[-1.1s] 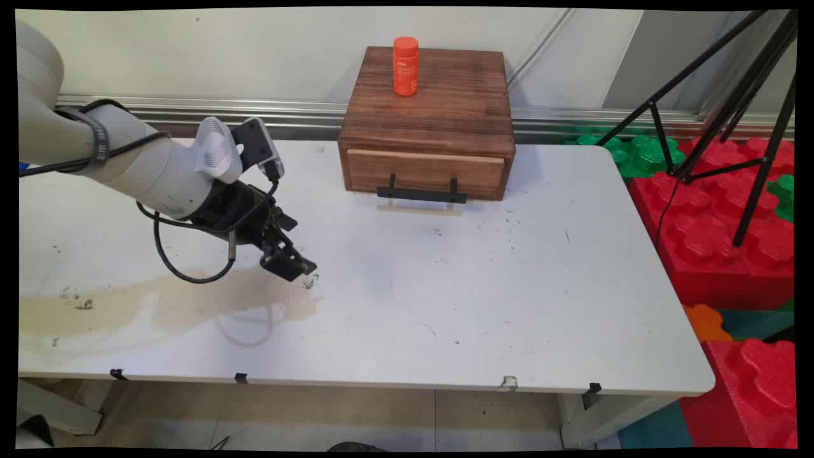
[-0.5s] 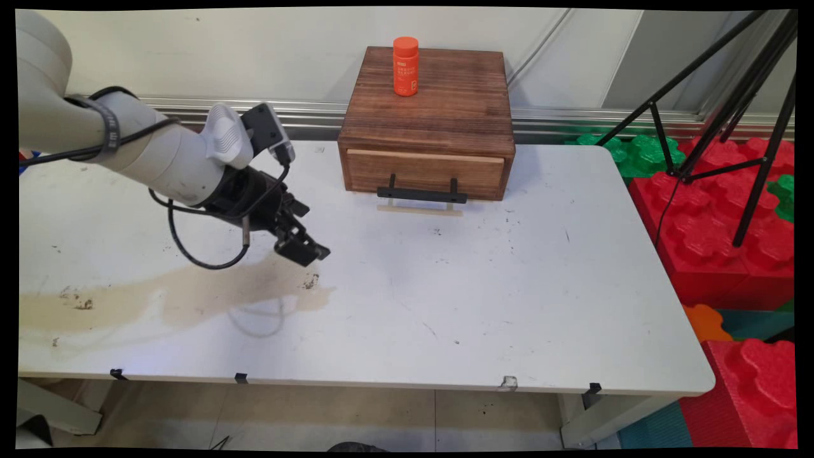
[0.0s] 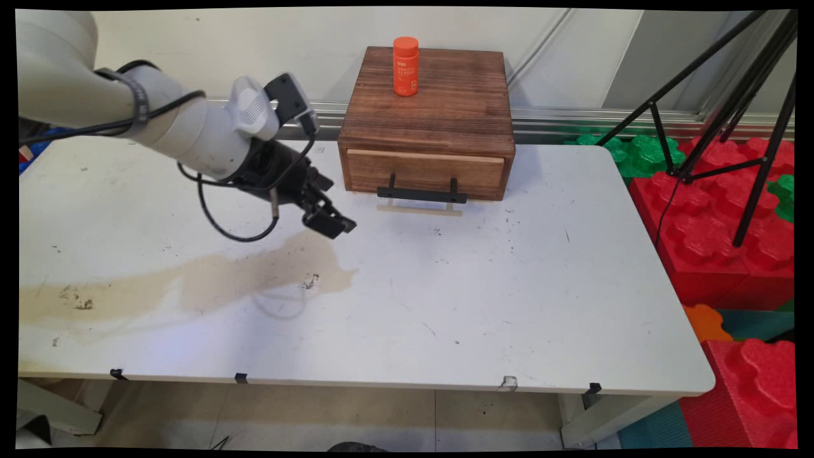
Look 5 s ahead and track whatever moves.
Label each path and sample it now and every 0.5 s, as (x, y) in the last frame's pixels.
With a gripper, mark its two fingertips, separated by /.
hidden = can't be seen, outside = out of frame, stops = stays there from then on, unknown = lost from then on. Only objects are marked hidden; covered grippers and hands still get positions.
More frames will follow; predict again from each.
wooden drawer with black handle: (426, 132) (426, 132) (426, 132) (426, 132) (426, 132) (426, 132) (426, 133) (426, 137) (426, 145) (425, 153) (425, 163)
black robot gripper: (352, 226)/(329, 184) (377, 215)/(355, 172) (399, 211)/(379, 169) (414, 211)/(395, 170) (427, 212)/(410, 172) (433, 216)/(418, 178) (435, 224)/(421, 185) (437, 232)/(423, 193) (435, 243)/(421, 203) (433, 255)/(419, 214) (430, 268)/(416, 226)

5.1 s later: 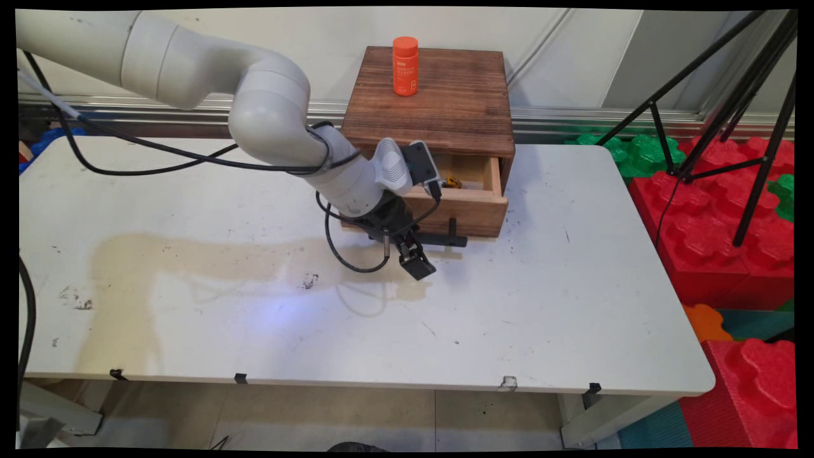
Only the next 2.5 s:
wooden drawer with black handle: (425, 164) (424, 174) (424, 185) (423, 195) (423, 206) (422, 214)
black robot gripper: (430, 270)/(416, 228) (428, 286)/(413, 242) (426, 303)/(411, 256) (424, 319)/(409, 271) (422, 336)/(407, 287) (421, 350)/(406, 299)

